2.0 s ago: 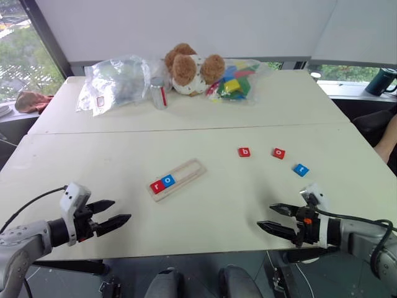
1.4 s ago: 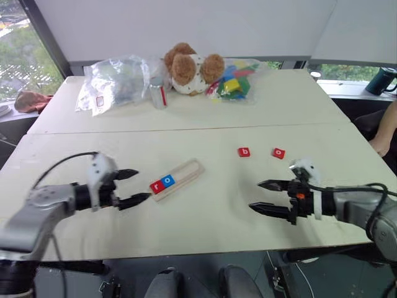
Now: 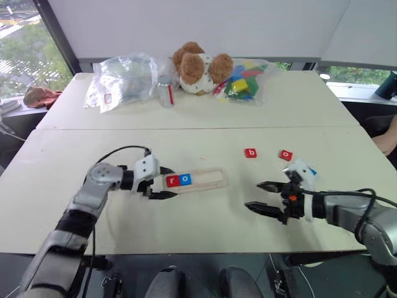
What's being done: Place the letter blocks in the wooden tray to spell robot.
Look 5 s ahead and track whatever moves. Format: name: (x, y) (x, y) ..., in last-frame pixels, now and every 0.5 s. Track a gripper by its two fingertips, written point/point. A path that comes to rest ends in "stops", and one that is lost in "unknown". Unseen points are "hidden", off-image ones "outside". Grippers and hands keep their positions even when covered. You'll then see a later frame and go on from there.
wooden tray: (195, 181) (208, 184) (215, 186) stops
red letter r block: (172, 181) (187, 182) (194, 184) stops
blue letter o block: (185, 179) (199, 181) (205, 184) stops
red letter b block: (250, 153) (246, 152) (242, 151) (244, 151) (251, 155) (281, 176) (282, 187) (282, 187) (282, 188) (259, 184) (221, 179)
red letter o block: (285, 155) (281, 153) (277, 152) hidden hidden (277, 152) (278, 153) (278, 153) (278, 153) hidden hidden
blue letter t block: (309, 173) hidden hidden hidden hidden hidden hidden (300, 169) (300, 169) hidden hidden
left gripper: (175, 172)/(178, 194) (184, 172)/(183, 195) (184, 174)/(180, 199) (160, 151)/(164, 176) (165, 149)/(172, 174) (190, 160)/(192, 189) (189, 163)/(190, 190) (182, 172)/(181, 202) (173, 174)/(174, 204) (168, 174)/(170, 202) (159, 170)/(163, 198)
right gripper: (256, 185)/(244, 204) (267, 170)/(249, 182) (269, 152)/(245, 160) (253, 148)/(235, 154) (255, 153)/(245, 155) (286, 174)/(271, 174) (292, 182)/(270, 181) (288, 175)/(276, 194) (284, 179)/(275, 199) (259, 178)/(256, 191) (220, 173)/(220, 186)

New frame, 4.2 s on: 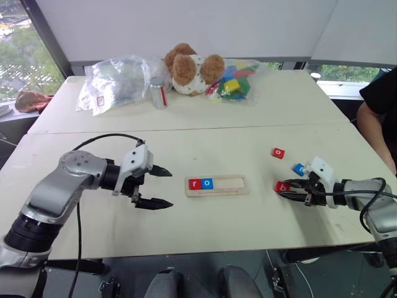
red letter b block: (282, 187) (244, 182) (221, 181) (218, 183) (215, 183) stops
red letter o block: (278, 153) hidden hidden hidden hidden hidden (280, 153) (279, 153) (277, 152) (275, 152) (271, 161)
left gripper: (172, 176)/(174, 205) (164, 172)/(167, 201) (159, 170)/(163, 198) (159, 168)/(165, 196) (161, 166)/(167, 193) (163, 165)/(168, 192) (165, 165)/(171, 192) (178, 160)/(183, 187) (185, 157)/(189, 183) stops
right gripper: (283, 182)/(278, 193) (243, 176)/(242, 189) (219, 174)/(220, 187) (215, 176)/(217, 189) (212, 176)/(213, 189) (212, 176)/(213, 189) (221, 151)/(218, 170) (265, 146)/(251, 157) (289, 151)/(266, 152) (281, 150)/(264, 152) (281, 148)/(266, 152)

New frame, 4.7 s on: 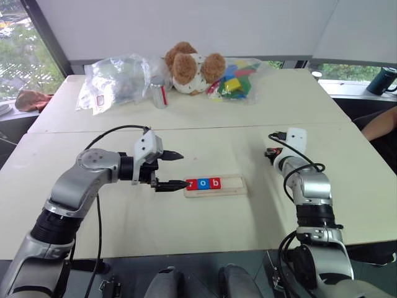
red letter o block: (273, 152) (270, 166) (267, 181) (268, 185) (269, 185) (258, 178) (235, 183) (229, 184) (227, 181) stops
left gripper: (184, 158)/(190, 184) (184, 161)/(189, 187) (184, 164)/(188, 191) (179, 172)/(182, 200) (173, 177)/(176, 206) (171, 176)/(174, 205) (170, 175)/(173, 204) (173, 176)/(176, 205) (174, 176)/(178, 204) stops
right gripper: (277, 150)/(265, 153) (283, 147)/(267, 152) (289, 143)/(268, 151) (280, 152)/(266, 170) (269, 172)/(268, 196) (260, 171)/(259, 186) (235, 177)/(237, 190) (228, 177)/(232, 190) (227, 175)/(230, 187) (225, 172)/(229, 186) (222, 168)/(228, 187)

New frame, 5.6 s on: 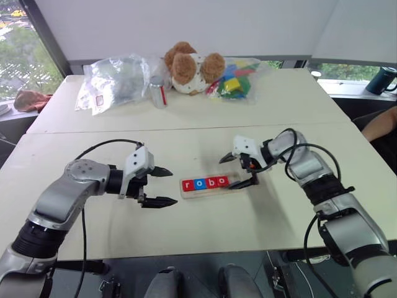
blue letter t block: hidden hidden hidden hidden (299, 168) (296, 168) (269, 184) (267, 185) (267, 186) (266, 185) (243, 177)
left gripper: (173, 174)/(178, 201) (174, 173)/(178, 199) (173, 172)/(179, 199) (189, 161)/(193, 191) (189, 165)/(193, 193) (187, 168)/(192, 196) (182, 169)/(185, 197) (179, 172)/(182, 200) (176, 175)/(178, 202) stops
right gripper: (219, 163)/(227, 188) (223, 163)/(226, 188) (221, 157)/(225, 182) (299, 154)/(278, 154) (305, 173)/(281, 170) (300, 169)/(283, 167) (275, 186)/(262, 185) (273, 180)/(262, 189) (268, 174)/(266, 195) (266, 179)/(265, 192) (243, 170)/(244, 183)

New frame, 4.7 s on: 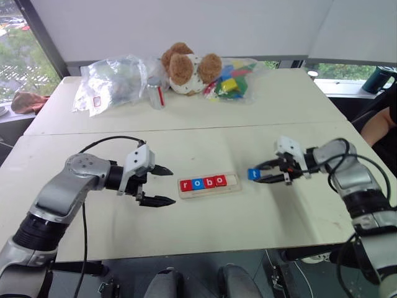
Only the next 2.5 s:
blue letter t block: (254, 174) (236, 178) (235, 178) stops
right gripper: (254, 168)/(253, 181) (236, 171)/(238, 184) (232, 169)/(236, 187) (228, 167)/(233, 189) (226, 168)/(232, 192) (226, 173)/(233, 199)

